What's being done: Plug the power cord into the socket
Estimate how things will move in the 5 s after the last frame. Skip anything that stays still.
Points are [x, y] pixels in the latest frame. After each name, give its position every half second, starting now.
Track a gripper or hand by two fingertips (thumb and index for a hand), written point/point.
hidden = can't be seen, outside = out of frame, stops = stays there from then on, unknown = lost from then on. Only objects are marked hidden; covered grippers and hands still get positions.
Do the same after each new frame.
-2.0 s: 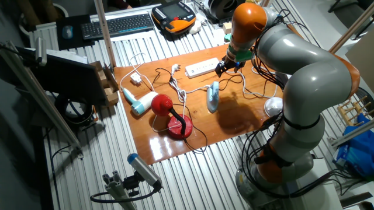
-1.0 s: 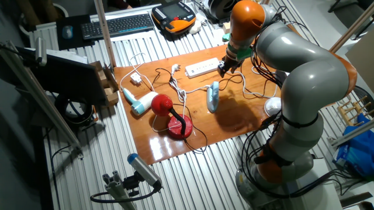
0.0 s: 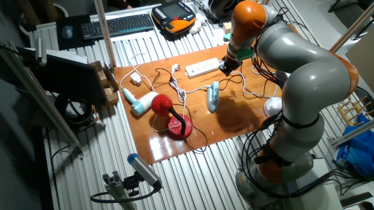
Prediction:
human hand: [127, 8]/[131, 8] [127, 8]/[131, 8] [127, 8]/[131, 8] [130, 8]/[136, 7] [131, 8]/[137, 7] [133, 7]/[139, 7] [132, 7]/[139, 6] [132, 8]/[138, 6] [132, 8]/[138, 6] [133, 7]/[139, 6] [135, 7]/[142, 6]
gripper: [226, 75]/[226, 75] [226, 75]/[226, 75] [228, 72]/[228, 72] [227, 69]/[227, 69] [224, 68]/[224, 68] [225, 66]/[225, 66] [227, 65]/[227, 65] [227, 65]/[227, 65] [227, 64]/[227, 64] [229, 62]/[229, 62] [229, 57]/[229, 57]

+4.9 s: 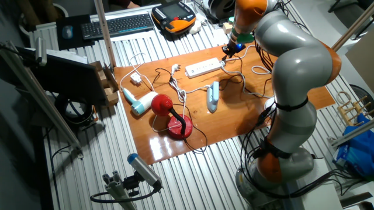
human hand: [134, 7]/[140, 6] [142, 5]/[151, 3] [143, 5]/[151, 2] [136, 6]/[143, 5] [135, 7]/[142, 6] [135, 7]/[141, 6] [138, 6]/[146, 5] outside outside outside outside
gripper: [229, 57]/[229, 57] [230, 55]/[230, 55] [230, 55]/[230, 55] [231, 54]/[231, 54] [231, 54]/[231, 54] [231, 54]/[231, 54] [230, 52]/[230, 52] [231, 48]/[231, 48] stops

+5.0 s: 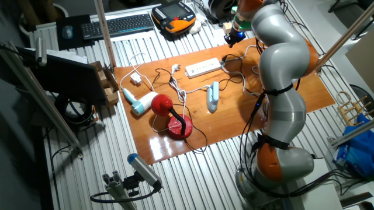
gripper: [230, 47]/[230, 47] [229, 48]/[229, 48] [228, 49]/[228, 49] [225, 50]/[230, 49] [224, 51]/[231, 49] [223, 52]/[230, 51] [223, 54]/[229, 52] [222, 55]/[229, 53] [222, 56]/[228, 55] stops

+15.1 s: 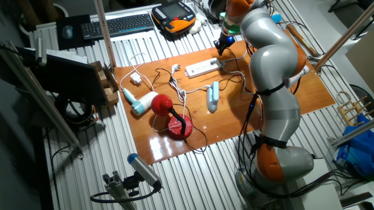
black power plug: [220, 52] [219, 54] [219, 55] [219, 56] [219, 56] [219, 57] [218, 58] [217, 58] stops
gripper: [219, 52]/[221, 52] [218, 53]/[220, 53] [217, 54]/[220, 55] [218, 55]/[220, 56] [218, 56]/[220, 57] [217, 57]/[220, 58] [218, 57]/[219, 58] [217, 57]/[218, 59] [216, 58]/[217, 60] stops

